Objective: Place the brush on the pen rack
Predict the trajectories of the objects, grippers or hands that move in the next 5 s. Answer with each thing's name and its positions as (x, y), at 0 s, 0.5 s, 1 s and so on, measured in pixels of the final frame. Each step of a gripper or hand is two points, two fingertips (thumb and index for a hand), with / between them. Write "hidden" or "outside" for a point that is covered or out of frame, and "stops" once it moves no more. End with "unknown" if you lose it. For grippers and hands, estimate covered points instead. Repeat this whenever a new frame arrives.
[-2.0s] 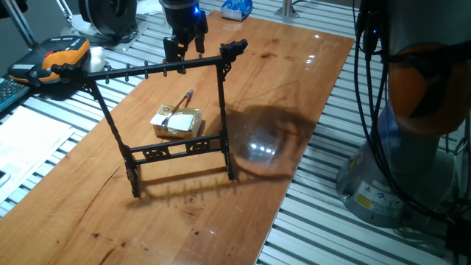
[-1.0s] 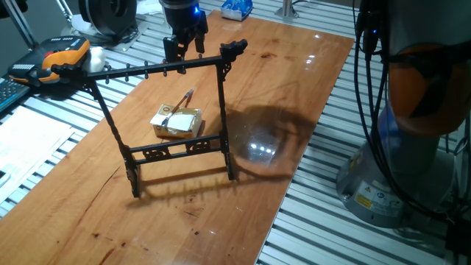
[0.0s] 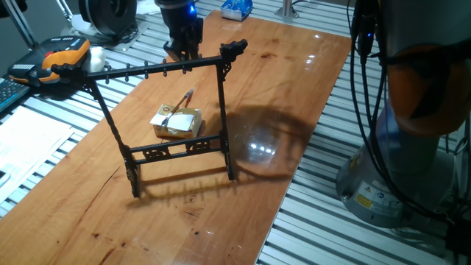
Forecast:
gripper: (188, 69)/(195, 62) (191, 66)/(191, 66) (188, 70)/(188, 70) (183, 78)/(183, 78) (181, 85)/(181, 85) (180, 91)/(180, 91) stops

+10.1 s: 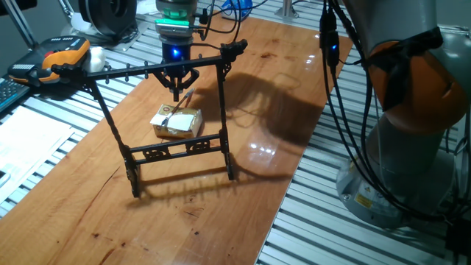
gripper: (176, 100)/(176, 100) (179, 100)/(179, 100) (179, 101)/(179, 101) (179, 102)/(179, 102) (181, 102)/(181, 102) (180, 102)/(180, 102) (177, 102)/(183, 103) stops

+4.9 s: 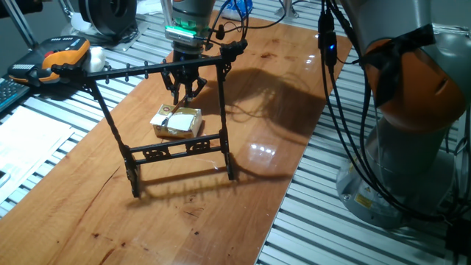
wooden calligraphy brush: (178, 107) (178, 107) (178, 106) (179, 105) (180, 104) (181, 101) (176, 98) (175, 97) (174, 95) stops
gripper: (176, 104)/(184, 106) (176, 104)/(185, 107) (176, 104)/(185, 107) (180, 105)/(182, 106) (180, 103)/(182, 104) (180, 100)/(183, 101) (177, 98)/(179, 99) (176, 97)/(178, 98) stops

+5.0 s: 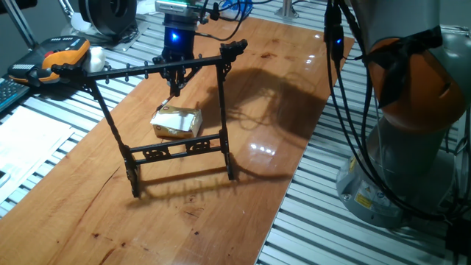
wooden calligraphy brush: (174, 93) (174, 93) (174, 94) (174, 94) (173, 97) (173, 101) (175, 96) (179, 88) (181, 85) (179, 85) (177, 86)
gripper: (173, 95)/(176, 95) (173, 95)/(176, 95) (173, 95)/(176, 95) (173, 95)/(176, 95) (172, 99)/(174, 99) (173, 103)/(175, 103) (174, 97)/(177, 98) (179, 88)/(181, 89) stops

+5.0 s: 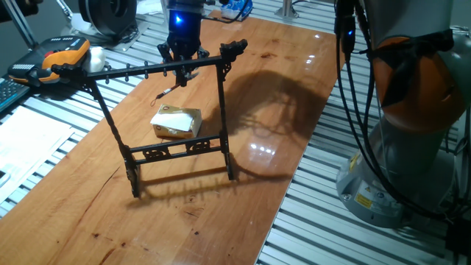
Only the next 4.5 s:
wooden calligraphy brush: (177, 86) (177, 86) (177, 86) (174, 80) (167, 77) (165, 69) (171, 60) stops
human hand: (34, 1)/(31, 6) (41, 3)/(38, 8) (49, 4)/(45, 9) (49, 4)/(45, 9) (44, 6)/(40, 12) (42, 5)/(38, 11) (43, 1)/(39, 4) (43, 1)/(40, 4) (48, 2)/(44, 7) (52, 7)/(49, 13)
gripper: (180, 85)/(182, 86) (180, 85)/(183, 85) (180, 85)/(182, 85) (178, 80)/(181, 80) (175, 75)/(178, 75) (171, 68)/(173, 68) (176, 62)/(178, 62) stops

